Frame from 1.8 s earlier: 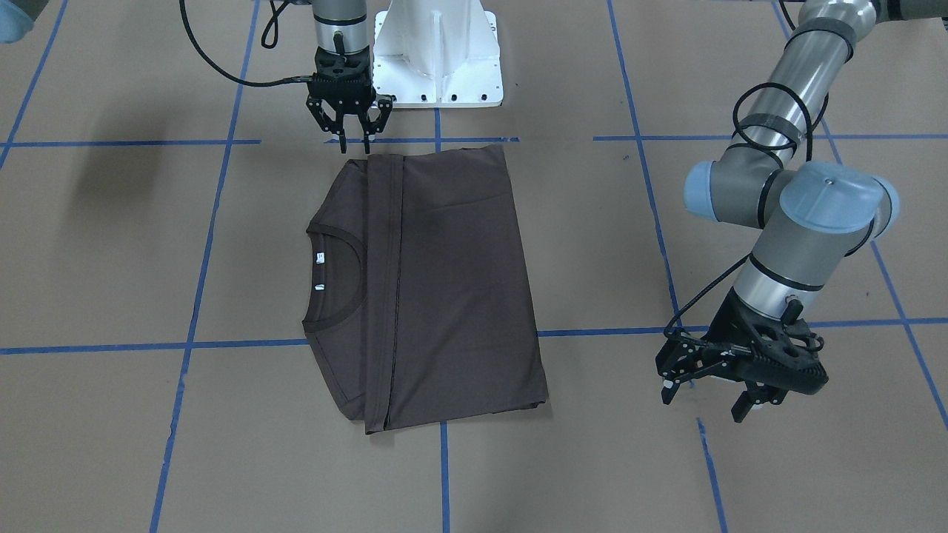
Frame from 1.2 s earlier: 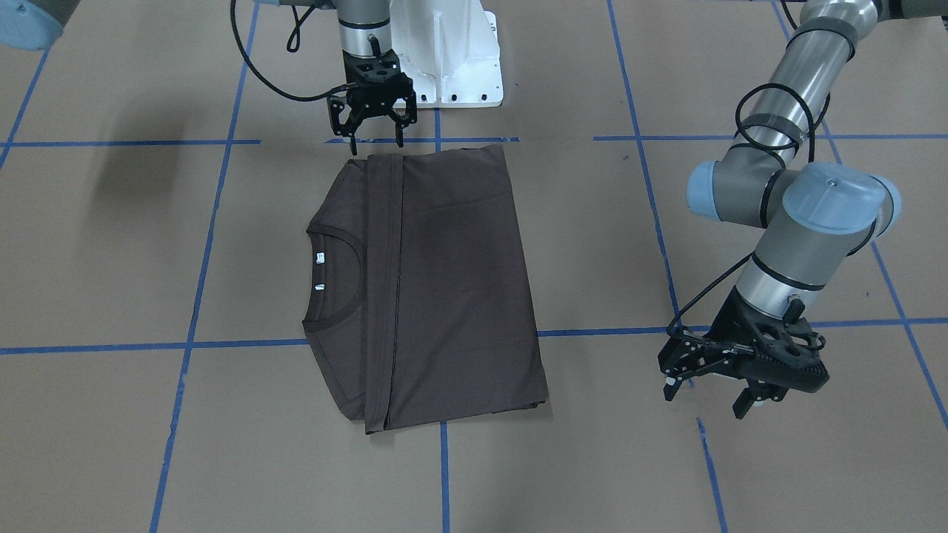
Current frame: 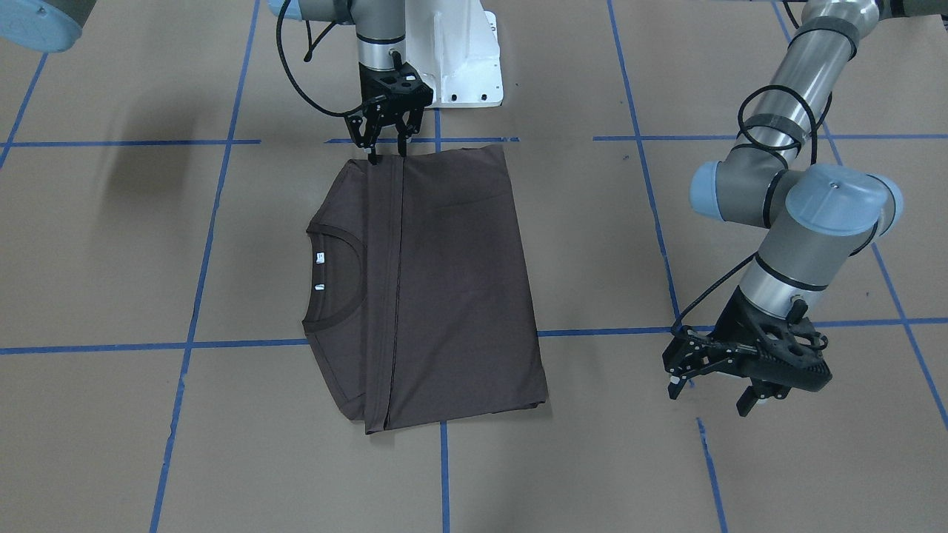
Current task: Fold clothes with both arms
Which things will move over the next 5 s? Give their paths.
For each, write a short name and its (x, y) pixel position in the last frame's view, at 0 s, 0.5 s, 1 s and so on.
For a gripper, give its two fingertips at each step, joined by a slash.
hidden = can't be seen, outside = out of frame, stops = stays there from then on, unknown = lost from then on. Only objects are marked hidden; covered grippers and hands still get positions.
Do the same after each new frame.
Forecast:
robot's right gripper: (403, 156)/(376, 164) (402, 158)/(381, 164) (391, 165)/(391, 165) (398, 163)/(398, 163) (374, 160)/(374, 160) (332, 159)/(332, 159) (345, 152)/(322, 155) (364, 154)/(317, 162) (353, 156)/(328, 161) (342, 159)/(341, 160) (318, 158)/(317, 158)

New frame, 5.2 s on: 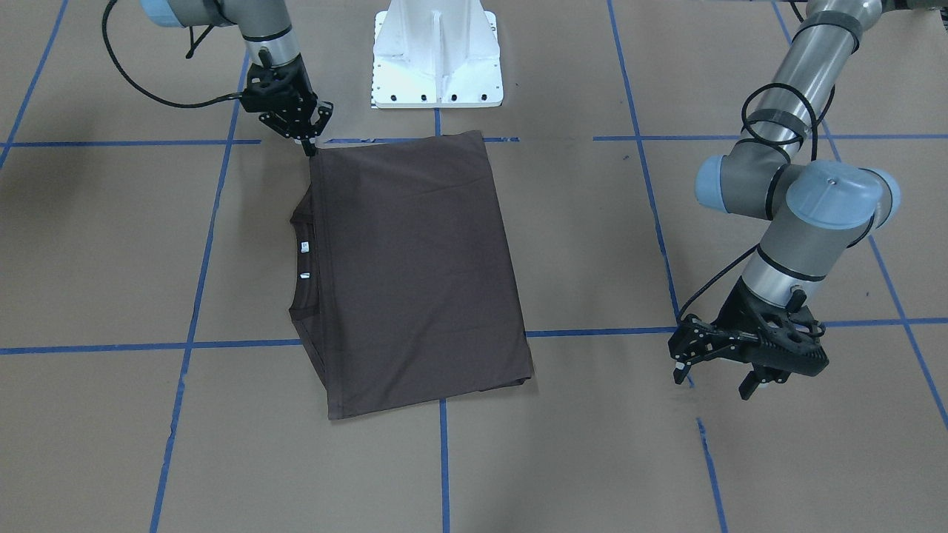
robot's left gripper: (739, 395)/(679, 380) (735, 392)/(674, 377) (643, 316)/(592, 302) (533, 194)/(493, 187) (493, 152)/(469, 153) (486, 136)/(464, 138) (483, 133)/(462, 135) (481, 134)/(461, 136) (479, 135)/(460, 137) stops
robot's right gripper: (310, 154)/(309, 154) (324, 145)/(302, 147) (312, 153)/(268, 158) (280, 173)/(236, 176) (275, 176)/(231, 180) stops

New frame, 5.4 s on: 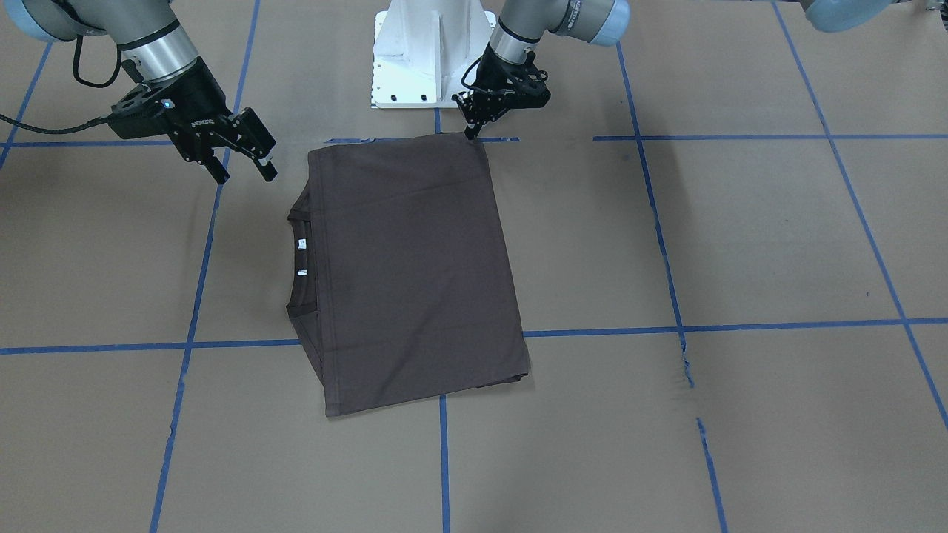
dark brown T-shirt: (407, 272) (410, 271) (413, 269) (415, 267) (417, 264) (418, 264) (418, 263) (418, 263) (419, 262) (420, 259) (426, 241)
robot's left gripper: (469, 139)/(468, 139) (475, 135)/(474, 135) (490, 129)/(489, 129) (487, 125)/(486, 125) (485, 123)/(484, 123) (485, 123)/(484, 123) (485, 123)/(484, 123) (485, 123)/(484, 123) (485, 123)/(484, 123) (481, 113)/(480, 113) (484, 102)/(483, 102)
robot's right gripper: (272, 181)/(228, 184) (275, 179)/(235, 179) (321, 164)/(286, 162) (356, 168)/(321, 159) (363, 176)/(328, 166) (360, 179)/(327, 169) (359, 181)/(328, 171) (355, 182)/(333, 174) (350, 183)/(338, 178) (352, 181)/(349, 181) (358, 164)/(356, 163)

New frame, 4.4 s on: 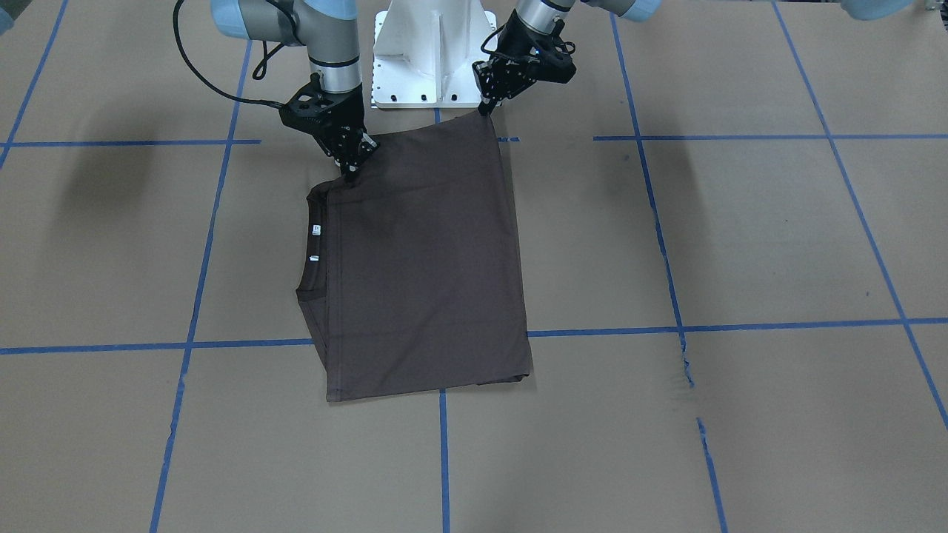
dark brown T-shirt: (419, 262) (425, 244) (429, 221) (431, 206) (432, 246) (431, 259) (430, 272) (430, 272) (430, 272) (430, 272) (428, 281)
robot's left gripper: (482, 116)/(481, 116) (482, 108)/(481, 108) (495, 56)/(494, 56) (500, 96)/(499, 96) (513, 198)/(511, 198) (523, 270)/(521, 270) (528, 300)/(526, 300) (557, 302)/(532, 301) (607, 300)/(551, 293) stops
robot's right gripper: (351, 181)/(348, 180) (357, 173)/(355, 172) (354, 121)/(352, 120) (361, 150)/(359, 149) (361, 215)/(358, 214) (375, 271)/(373, 270) (369, 285)/(367, 284) (398, 280)/(364, 272) (452, 244)/(400, 241) (445, 251)/(395, 250) (425, 288)/(373, 286)

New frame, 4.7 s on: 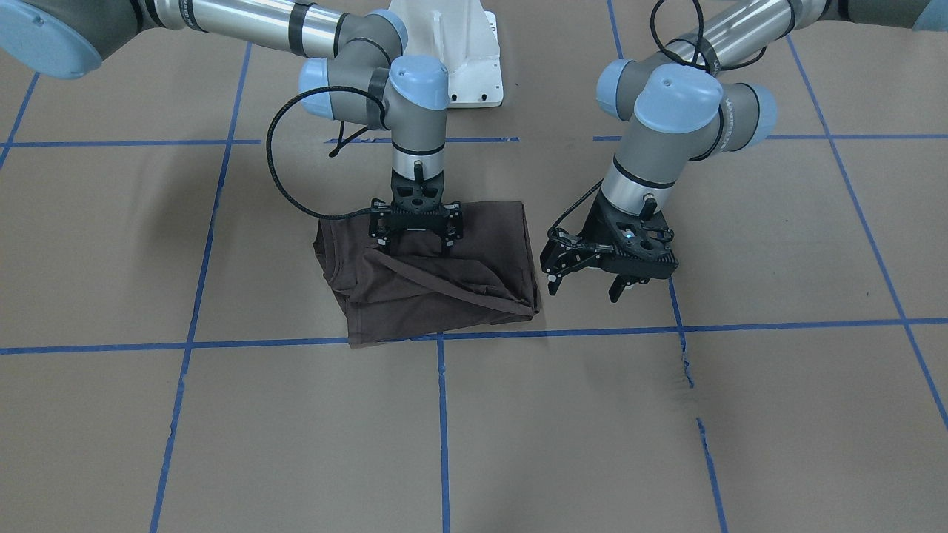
dark brown T-shirt: (430, 272) (428, 285) (425, 298) stops
robot's left gripper: (609, 300)/(553, 293) (609, 299)/(553, 292) (605, 296)/(550, 290) (589, 298)/(536, 298) (555, 343)/(530, 347) (544, 365)/(526, 369) (539, 368)/(539, 368) (553, 372)/(552, 373) (562, 367)/(527, 370) (549, 362)/(524, 364) (536, 358)/(524, 359)
robot's right gripper: (440, 258)/(390, 257) (421, 315)/(368, 311) (414, 373)/(355, 369) (407, 376)/(343, 375) (375, 379)/(310, 380) (367, 380)/(302, 380) (365, 380)/(300, 381) (364, 381)/(299, 382) stops

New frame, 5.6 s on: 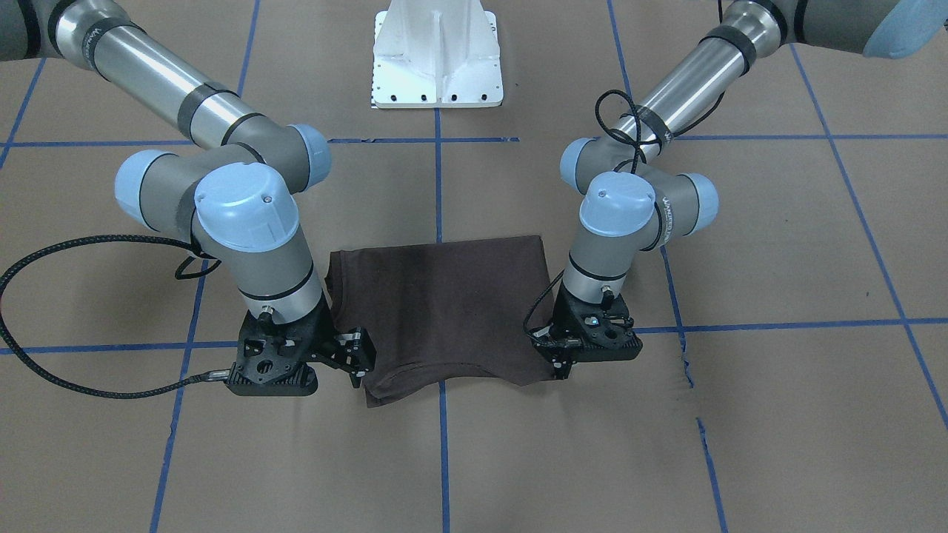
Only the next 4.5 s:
robot's left gripper: (559, 375)/(558, 375) (582, 380)/(570, 381) (670, 336)/(616, 327) (844, 273)/(775, 258) outside/(911, 212) outside outside stops
robot's right gripper: (355, 383)/(291, 383) (350, 384)/(286, 383) (233, 382)/(160, 389) outside outside outside outside stops

